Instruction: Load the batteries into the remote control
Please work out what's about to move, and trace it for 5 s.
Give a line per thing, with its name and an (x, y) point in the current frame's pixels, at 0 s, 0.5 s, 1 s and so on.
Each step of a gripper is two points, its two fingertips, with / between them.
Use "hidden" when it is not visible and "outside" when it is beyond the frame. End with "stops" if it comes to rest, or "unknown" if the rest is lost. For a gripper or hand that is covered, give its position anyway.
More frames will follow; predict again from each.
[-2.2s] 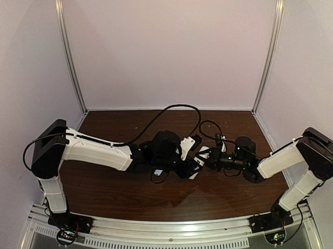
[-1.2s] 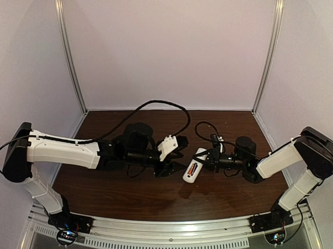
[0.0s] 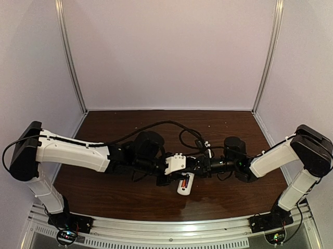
white remote control: (187, 176) (187, 176) (187, 177) (187, 179) (187, 179) (189, 179) (189, 178) (190, 174) (193, 168) (201, 160) (207, 158)
left gripper: (188, 178)/(187, 173) (188, 178)/(188, 173) (189, 178)/(189, 174) (190, 179)/(189, 174) (191, 180)/(190, 175) (192, 180)/(192, 175) (194, 179)/(193, 174) (193, 180)/(192, 174) (186, 180)/(185, 171) (172, 171)/(169, 162) (163, 171)/(161, 166)
right gripper: (184, 165)/(186, 169) (183, 166)/(186, 169) (183, 167)/(186, 170) (183, 168)/(185, 171) (183, 169)/(186, 172) (185, 169)/(187, 172) (186, 167)/(188, 170) (187, 164)/(190, 167) (189, 159)/(192, 162) (197, 152)/(200, 155) (204, 150)/(206, 153)

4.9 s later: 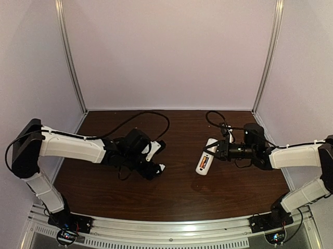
white remote control: (207, 157) (206, 162) (197, 164) (195, 163) (194, 163) (181, 179) (170, 183) stops
left gripper: (162, 172)/(160, 166) (166, 168)/(165, 165) (196, 174)/(194, 171) (199, 170)/(198, 166) (198, 169)/(196, 163) (182, 184)/(176, 178) (171, 189)/(166, 181) (174, 189)/(170, 181) (161, 175)/(161, 170) (158, 174)/(161, 170) (160, 175)/(164, 169)
right gripper: (204, 149)/(207, 152) (202, 154)/(205, 157) (194, 156)/(197, 159) (192, 155)/(195, 158) (193, 154)/(196, 158) (199, 147)/(207, 156) (216, 142)/(218, 144) (216, 143)/(218, 144) (213, 146)/(215, 148) (212, 149)/(213, 150) (211, 149)/(213, 151)

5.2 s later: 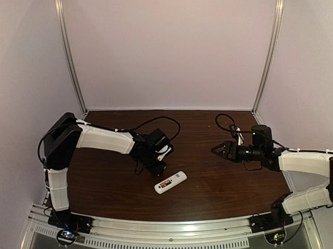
white battery cover: hidden (160, 170) (160, 170) (160, 170) (161, 170) (164, 167) (171, 163) (175, 176) (174, 194) (176, 198) (177, 200)
left gripper: (160, 175)/(165, 169) (158, 171)/(163, 165) (154, 172)/(159, 167) (155, 176)/(159, 171) (156, 176)/(160, 171) (159, 173)/(161, 169) (164, 169)/(166, 167) (163, 182)/(166, 179) (162, 199)/(165, 195) (164, 203)/(166, 199) (161, 203)/(171, 199)
right gripper: (211, 149)/(212, 151) (209, 148)/(211, 150) (209, 149)/(210, 151) (209, 150)/(210, 151) (208, 150)/(210, 152) (208, 149)/(210, 151) (207, 148)/(210, 154) (201, 152)/(208, 167) (187, 172)/(194, 192) (178, 191)/(182, 206) (176, 197)/(178, 206)

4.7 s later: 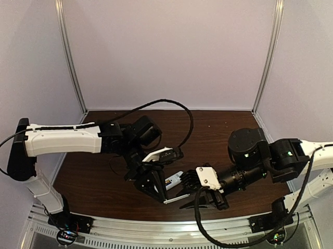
white battery cover: (176, 199) (178, 200) (182, 175) (178, 166) (174, 168) (170, 167) (165, 176) (164, 183) stops
left gripper: (164, 203)/(167, 200) (160, 203)/(172, 199) (153, 177)/(155, 158) (160, 172)/(156, 149) (170, 176)/(167, 159) (169, 174)/(167, 166) (164, 182)/(164, 177) (163, 189)/(164, 183) (165, 188)/(166, 182) stops
right gripper: (176, 196)/(180, 208) (176, 198)/(177, 205) (179, 176)/(181, 180) (176, 168)/(178, 170) (174, 169)/(176, 172) (182, 160)/(184, 163) (194, 154)/(196, 157) (199, 156)/(201, 159) stops

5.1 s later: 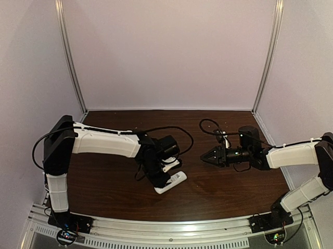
left gripper: (165, 187)/(168, 182) (165, 187)/(168, 182) (165, 187)/(168, 182) (165, 188)/(169, 182) (165, 188)/(169, 182) (165, 189)/(170, 182) (165, 189)/(170, 183) (157, 184)/(160, 179) (152, 183)/(155, 179) (156, 182)/(158, 179) (157, 186)/(159, 183)
right gripper: (200, 157)/(202, 160) (200, 157)/(202, 160) (200, 157)/(202, 160) (200, 158)/(202, 160) (200, 158)/(202, 160) (200, 158)/(202, 160) (199, 159)/(200, 161) (188, 166)/(189, 169) (173, 174)/(175, 176) (164, 180)/(167, 182) (163, 183)/(166, 186)

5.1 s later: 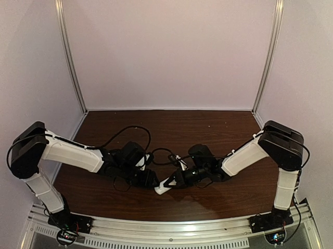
left gripper: (157, 187)/(159, 184) (159, 187)/(160, 184) (160, 188)/(161, 185) (160, 189)/(161, 186) (158, 190)/(159, 187) (156, 190)/(158, 187) (158, 188)/(159, 184) (159, 188)/(160, 185) (157, 187)/(159, 183) (158, 181)/(161, 177) (162, 173)/(164, 169)
right gripper: (163, 184)/(165, 187) (162, 184)/(165, 187) (162, 184)/(164, 187) (162, 184)/(164, 186) (162, 183)/(164, 185) (162, 182)/(164, 185) (162, 182)/(164, 185) (162, 182)/(164, 185) (161, 179)/(163, 182) (171, 160)/(173, 163) (190, 134)/(191, 136)

